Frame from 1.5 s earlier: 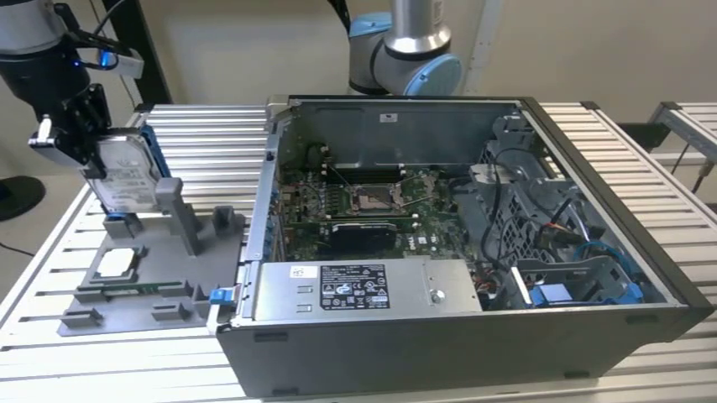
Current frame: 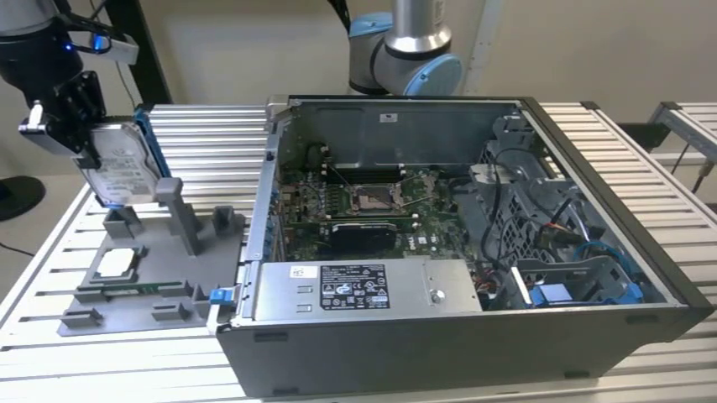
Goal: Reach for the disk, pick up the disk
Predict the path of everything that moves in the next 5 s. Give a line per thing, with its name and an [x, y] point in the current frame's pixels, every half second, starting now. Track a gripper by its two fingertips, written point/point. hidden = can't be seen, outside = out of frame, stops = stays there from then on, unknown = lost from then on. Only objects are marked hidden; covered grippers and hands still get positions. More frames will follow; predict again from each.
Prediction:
hard disk in blue caddy: [122, 162] [120, 159] [119, 156] [117, 152] [115, 148] [113, 144] [112, 140] [109, 135] [107, 130] [104, 126] [102, 121]
black two-finger gripper: [90, 167]/[94, 158] [87, 163]/[92, 154] [85, 160]/[90, 151] [83, 156]/[87, 147] [80, 152]/[85, 143] [78, 148]/[83, 139] [76, 143]/[80, 134] [72, 138]/[77, 129] [69, 133]/[74, 124] [66, 128]/[71, 119] [63, 123]/[68, 114]

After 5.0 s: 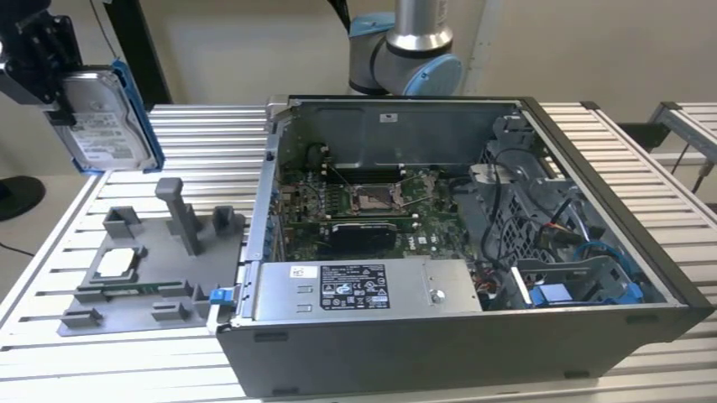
hard disk in blue caddy: [102, 121] [98, 113] [94, 105] [90, 97] [86, 88] [83, 81] [79, 74] [75, 66] [71, 58] [67, 48] [63, 41]
black two-finger gripper: [63, 123]/[68, 114] [58, 115]/[64, 106] [53, 107]/[59, 99] [48, 99]/[54, 91] [44, 91]/[49, 83] [39, 83]/[45, 75] [34, 76]/[41, 68] [30, 67]/[36, 60] [25, 58]/[31, 51] [19, 49]/[26, 42] [15, 41]/[21, 34]

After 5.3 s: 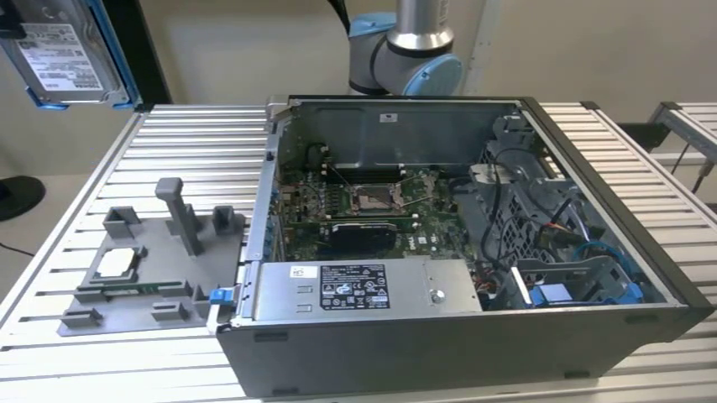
hard disk in blue caddy: [62, 37] [58, 30] [56, 25] [55, 23] [68, 23] [82, 23] [95, 23] [101, 23] [104, 23] [110, 23] [115, 23]
black two-finger gripper: [12, 37]/[19, 30] [8, 29]/[14, 22] [5, 24]/[12, 17] [5, 21]/[12, 15] [19, 20]/[26, 14] [36, 20]/[43, 13] [52, 20]/[58, 13] [58, 20]/[64, 13] [62, 20]/[69, 13] [68, 20]/[75, 13] [74, 20]/[81, 13]

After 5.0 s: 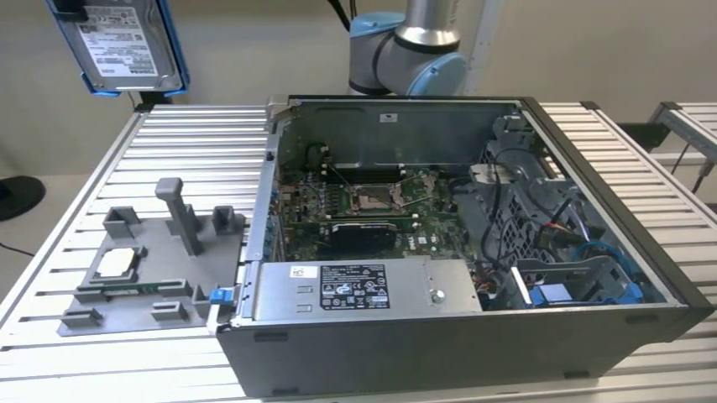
hard disk in blue caddy: [115, 23] [123, 23] [129, 23] [136, 23] [141, 23] [147, 23] [152, 23] [157, 23] [163, 23] [170, 23] [177, 23]
black two-finger gripper: [74, 20]/[81, 13] [83, 20]/[89, 13] [90, 20]/[96, 13] [97, 20]/[103, 13] [103, 20]/[109, 13] [109, 20]/[114, 13] [115, 20]/[120, 13] [121, 20]/[126, 13] [127, 20]/[133, 14] [134, 21]/[139, 14] [141, 21]/[146, 14]

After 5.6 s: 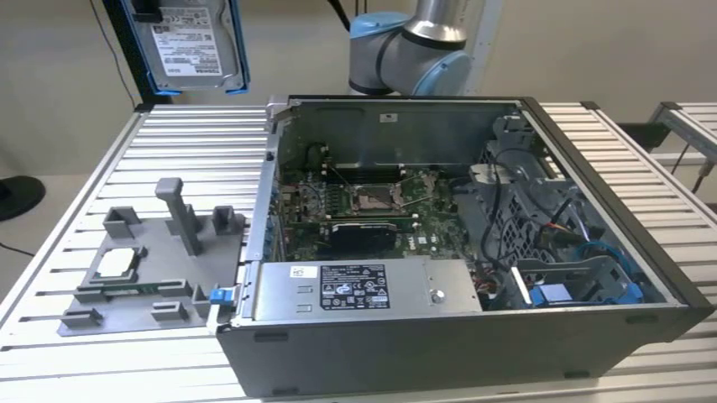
hard disk in blue caddy: [185, 23] [190, 23] [196, 23] [201, 23] [207, 23] [213, 23] [220, 23] [225, 23] [232, 23] [238, 23] [243, 23]
black two-finger gripper: [149, 21]/[154, 15] [155, 21]/[159, 15] [160, 21]/[165, 15] [166, 21]/[170, 15] [173, 21]/[178, 15] [180, 21]/[184, 15] [186, 21]/[191, 15] [193, 21]/[197, 15] [200, 21]/[204, 15] [206, 21]/[209, 15] [211, 21]/[215, 15]

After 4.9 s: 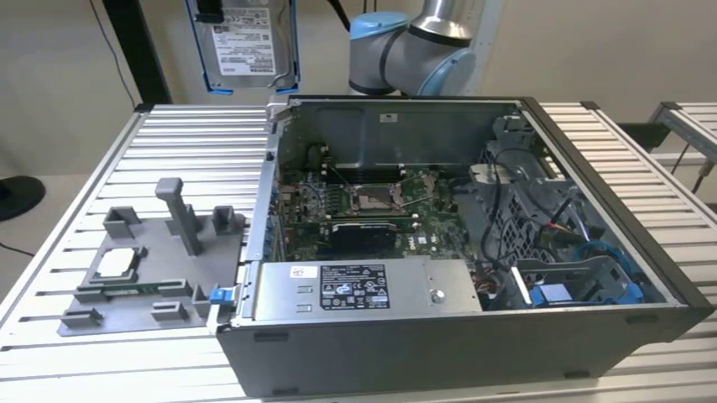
hard disk in blue caddy: [242, 23] [245, 23] [248, 23] [251, 23] [260, 23] [279, 23] [284, 23] [285, 23] [287, 23] [290, 23] [301, 23]
black two-finger gripper: [211, 21]/[214, 15] [214, 21]/[217, 15] [217, 21]/[221, 15] [221, 21]/[224, 15] [231, 21]/[234, 15] [250, 21]/[253, 15] [256, 21]/[258, 15] [257, 21]/[260, 15] [259, 21]/[261, 15] [262, 21]/[264, 15] [273, 21]/[275, 15]

